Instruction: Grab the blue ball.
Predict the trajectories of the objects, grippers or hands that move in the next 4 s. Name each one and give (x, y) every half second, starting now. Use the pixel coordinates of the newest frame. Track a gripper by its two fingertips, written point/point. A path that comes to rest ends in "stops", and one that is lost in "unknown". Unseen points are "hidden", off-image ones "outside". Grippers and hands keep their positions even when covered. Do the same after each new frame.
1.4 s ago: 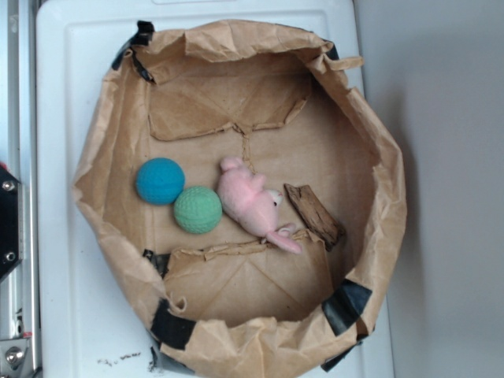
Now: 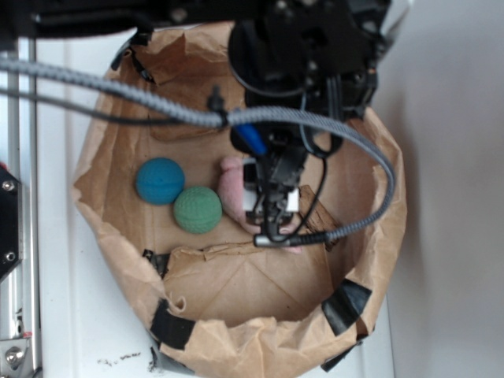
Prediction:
robot's right gripper: (263, 110)/(266, 202) (252, 112)/(248, 200) (220, 98)/(208, 174) (180, 119)/(161, 188) (177, 126)/(157, 194) (181, 136)/(162, 203) (179, 149)/(161, 216) (180, 172)/(164, 233) (174, 189)/(162, 233)

